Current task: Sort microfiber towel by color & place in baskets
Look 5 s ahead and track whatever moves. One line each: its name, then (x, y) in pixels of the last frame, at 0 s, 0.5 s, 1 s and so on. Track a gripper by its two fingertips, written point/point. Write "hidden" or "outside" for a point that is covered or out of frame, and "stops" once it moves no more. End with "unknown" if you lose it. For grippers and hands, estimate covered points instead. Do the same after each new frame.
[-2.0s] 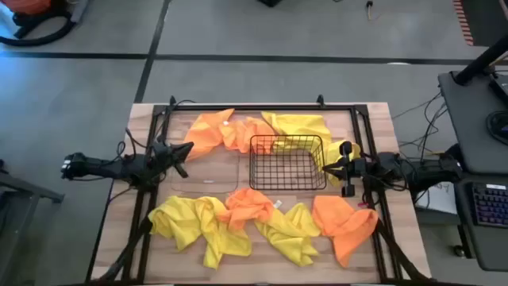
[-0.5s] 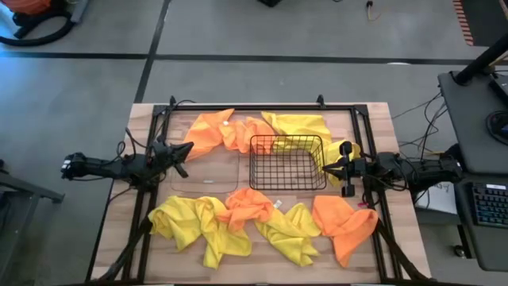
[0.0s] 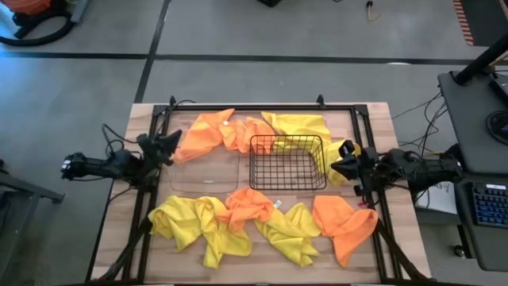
orange microfiber towel: (344, 226) (344, 226) (344, 226) (344, 226) (344, 226) (345, 225) (345, 225) (346, 225) (319, 210) (294, 178) (285, 156)
robot's left gripper: (181, 131)/(181, 131) (188, 143)/(188, 143) (201, 149)/(201, 149) (206, 147)/(206, 147) (209, 144)/(209, 144) (214, 148)/(214, 148) (214, 148)/(214, 148) (214, 149)/(214, 149) (218, 152)/(218, 152) (221, 152)/(221, 152) (221, 168)/(221, 168)
robot's right gripper: (327, 167)/(327, 166) (321, 170)/(321, 170) (340, 192)/(340, 192) (336, 215)/(336, 214) (335, 218)/(335, 217) (336, 225)/(341, 217) (332, 228)/(338, 218) (341, 221)/(341, 221) (333, 209)/(333, 209) (303, 174)/(303, 174) (294, 148)/(294, 148)

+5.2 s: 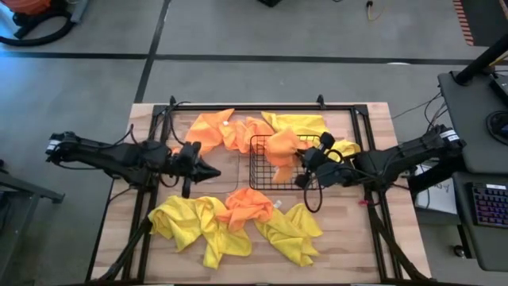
orange microfiber towel: (285, 153) (280, 160) (281, 168) stops
yellow microfiber towel: (177, 220) (177, 220) (177, 220) (177, 220) (177, 220) (177, 220) (177, 220) (178, 221) (181, 237) (193, 242) (211, 211)
robot's left gripper: (220, 175)/(220, 175) (215, 196)/(215, 196) (211, 214)/(211, 214) (190, 239)/(190, 240) (170, 222)/(176, 228) (180, 217)/(183, 225) (179, 213)/(182, 221) (180, 219)/(180, 220) (179, 237)/(179, 237) (187, 236)/(187, 236) (195, 208)/(195, 208)
robot's right gripper: (294, 151)/(294, 151) (291, 157)/(294, 151) (292, 164)/(297, 153) (294, 168)/(297, 157) (294, 168)/(298, 157) (294, 168)/(298, 157) (296, 169)/(299, 157) stops

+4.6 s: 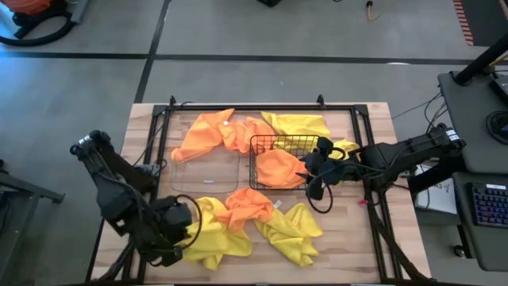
yellow microfiber towel: (196, 242) (214, 203) (212, 180) (210, 163) (207, 166) (206, 171) stops
robot's left gripper: (190, 236)/(190, 236) (197, 196)/(197, 196) (203, 149)/(203, 149) (201, 150)/(201, 150) (212, 159)/(212, 159) (212, 166)/(212, 166) (207, 175)/(207, 175) (205, 178)/(205, 178) (203, 182)/(203, 182) (199, 182)/(205, 188) (199, 176)/(206, 186)

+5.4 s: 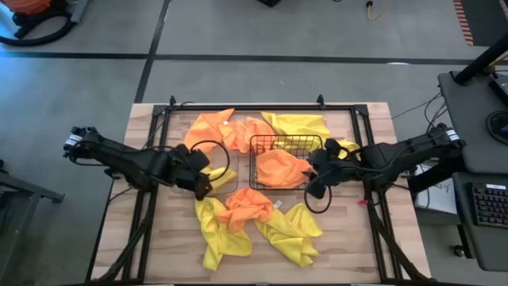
robot's left gripper: (202, 163)/(209, 174) (206, 177)/(206, 178) (201, 173)/(201, 173) (200, 175)/(200, 175) (202, 175)/(202, 175) (204, 170)/(205, 171) (217, 174)/(218, 175) (231, 201)/(231, 202) (243, 207)/(243, 218) (244, 207)/(245, 221) (244, 211)/(244, 214)
robot's right gripper: (303, 172)/(307, 161) (309, 170)/(314, 160) (308, 169)/(314, 159) (308, 168)/(314, 158) (309, 168)/(314, 158) (323, 166)/(330, 157) (329, 180)/(335, 172) (338, 205)/(343, 196) (330, 209)/(335, 199) (329, 210)/(333, 200) (325, 210)/(330, 199)

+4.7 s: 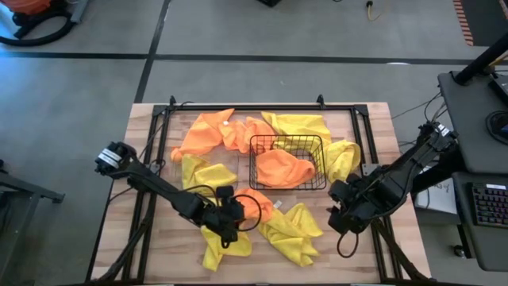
orange microfiber towel: (248, 207) (248, 207) (247, 212) (255, 186) (264, 160) (276, 156) (281, 166) stops
robot's left gripper: (244, 207)/(245, 218) (244, 213)/(244, 213) (248, 211)/(248, 211) (256, 188)/(256, 188) (269, 134)/(269, 134) (287, 122)/(287, 122) (294, 138)/(294, 138) (287, 143)/(287, 143) (278, 143)/(278, 143) (277, 155)/(277, 155) (277, 162)/(277, 162)
robot's right gripper: (327, 210)/(332, 199) (321, 212)/(324, 201) (315, 210)/(317, 198) (315, 209)/(316, 197) (315, 209)/(317, 197) (315, 208)/(316, 195) (315, 207)/(316, 195) (314, 205)/(316, 193) stops

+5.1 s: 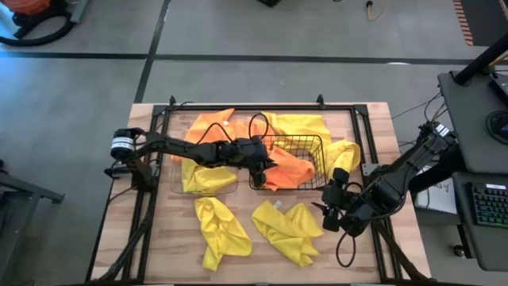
robot's left gripper: (276, 164)/(276, 164) (273, 167)/(273, 167) (269, 162)/(270, 165) (271, 155)/(275, 166) (269, 159)/(271, 173) (247, 166)/(249, 180) (229, 161)/(230, 175) (219, 156)/(221, 170) (217, 154)/(219, 168) (221, 155)/(222, 169) (221, 155)/(223, 169)
robot's right gripper: (312, 203)/(315, 191) (311, 202)/(314, 190) (310, 200)/(314, 188) (310, 200)/(314, 188) (310, 181)/(316, 172) (325, 159)/(333, 152) (339, 151)/(348, 146) (345, 167)/(355, 163) (323, 206)/(329, 200) (302, 232)/(306, 222) (293, 238)/(296, 230)

